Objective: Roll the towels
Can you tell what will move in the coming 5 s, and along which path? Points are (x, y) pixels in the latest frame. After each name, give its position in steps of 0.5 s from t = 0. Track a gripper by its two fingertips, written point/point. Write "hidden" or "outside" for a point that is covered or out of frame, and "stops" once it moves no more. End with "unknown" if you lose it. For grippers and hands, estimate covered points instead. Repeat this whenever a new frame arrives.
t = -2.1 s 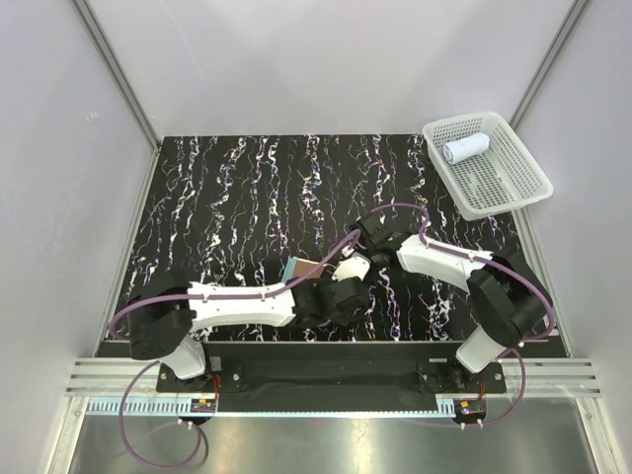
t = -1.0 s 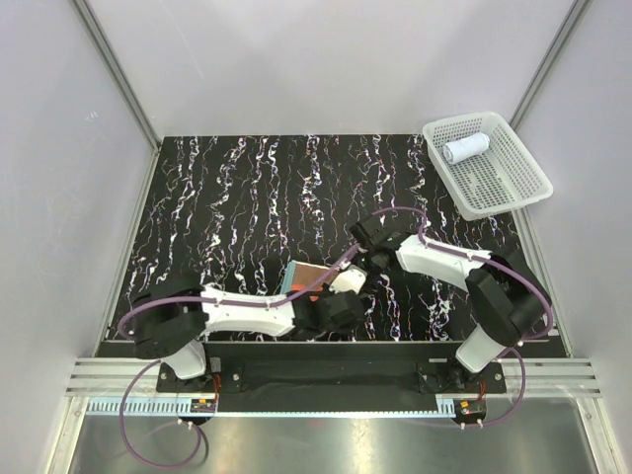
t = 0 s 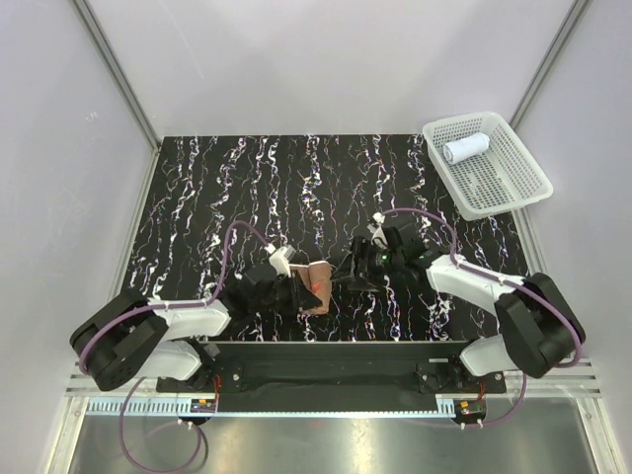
robot's left gripper: (319, 302)/(321, 302) (320, 301)/(322, 300) (308, 298)/(322, 298) (305, 282)/(325, 289) (322, 298)/(342, 307) (318, 306)/(329, 310) (318, 307)/(324, 308) (317, 307)/(321, 308) (314, 305)/(318, 306) (314, 305)/(317, 305) (306, 304)/(318, 304)
robot's right gripper: (332, 279)/(348, 287) (319, 290)/(330, 295) (325, 292)/(328, 292) (327, 293)/(331, 293) (328, 296)/(331, 297) (327, 297)/(330, 297) (316, 295)/(343, 299) (335, 250)/(363, 260) (327, 283)/(349, 294) (320, 287)/(336, 295) (322, 289)/(326, 291)

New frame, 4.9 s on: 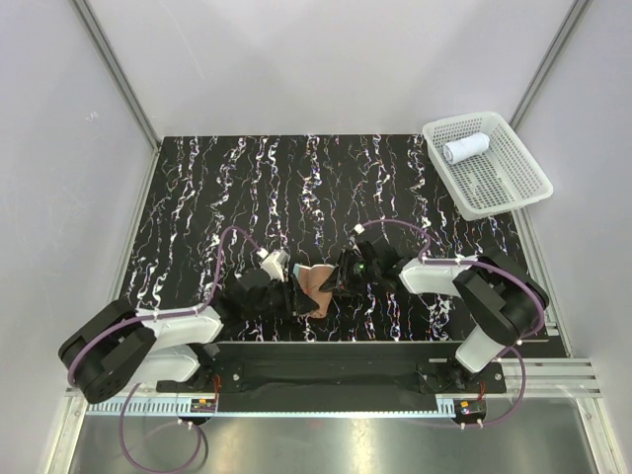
brown towel: (314, 289) (314, 289) (314, 289) (314, 289) (314, 288) (313, 284) (309, 280) (303, 277) (300, 276) (298, 276) (336, 206)
robot's left gripper: (309, 305)/(318, 305) (294, 295)/(312, 299) (314, 299)/(334, 308) (315, 301)/(332, 309) (318, 303)/(321, 304) (312, 299)/(316, 300) (301, 293)/(303, 293) (294, 291)/(296, 289) (293, 290)/(294, 288) (292, 290)/(293, 288) (271, 271)/(287, 266)
robot's right gripper: (321, 290)/(326, 292) (323, 289)/(328, 290) (322, 291)/(326, 292) (322, 291)/(327, 292) (317, 292)/(344, 296) (340, 248)/(369, 256) (331, 274)/(353, 282) (306, 281)/(326, 287) (293, 278)/(309, 283) (296, 279)/(299, 280) (313, 242)/(316, 243)

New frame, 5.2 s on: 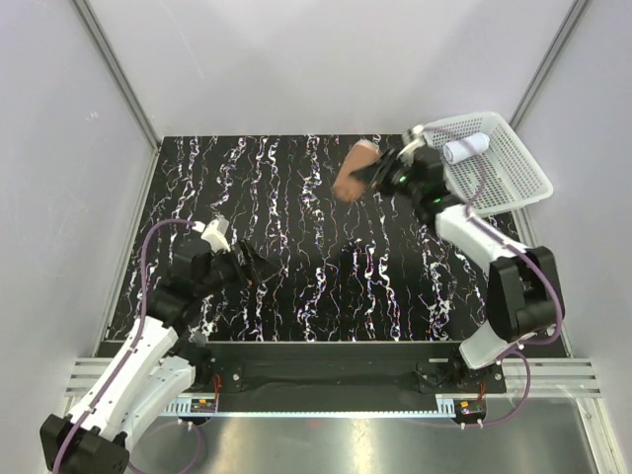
brown towel: (355, 171) (464, 127) (476, 155) (475, 164) (475, 161) (476, 165) (477, 170) stops
robot's left gripper: (257, 274)/(278, 268) (233, 262)/(260, 259) (231, 261)/(259, 260) (231, 262)/(259, 260) (231, 262)/(259, 260) (230, 261)/(258, 259) (229, 260)/(257, 259) (228, 260)/(256, 258) (228, 260)/(256, 258) (228, 260)/(256, 258) (215, 257)/(247, 252)
robot's right gripper: (353, 176)/(356, 178) (459, 130)/(461, 134) (472, 155)/(473, 159) (471, 166)/(472, 170) (471, 159)/(475, 171) (469, 163)/(477, 184) (468, 170)/(478, 194) (474, 165)/(485, 191) (481, 149)/(493, 175) (475, 156)/(492, 181) (444, 192)/(464, 212)

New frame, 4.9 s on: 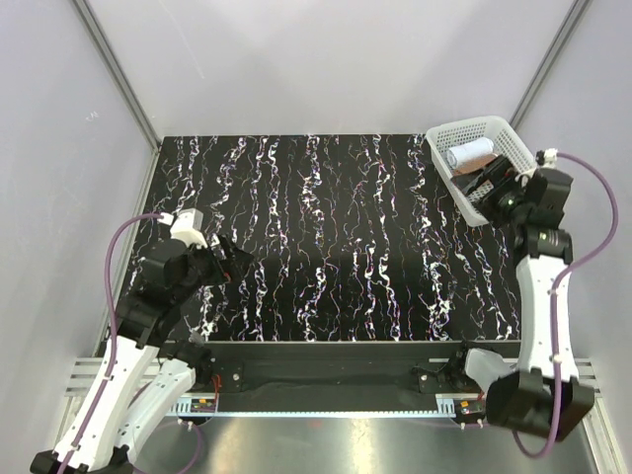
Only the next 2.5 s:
robot's left gripper: (221, 259)/(252, 255) (196, 253)/(228, 242) (177, 251)/(209, 237) (175, 239)/(208, 230) (185, 231)/(217, 227) (185, 231)/(218, 227)
robot's right gripper: (453, 180)/(473, 201) (443, 205)/(463, 223) (436, 217)/(453, 236) (429, 220)/(447, 238) (443, 225)/(465, 246) (444, 229)/(472, 239)

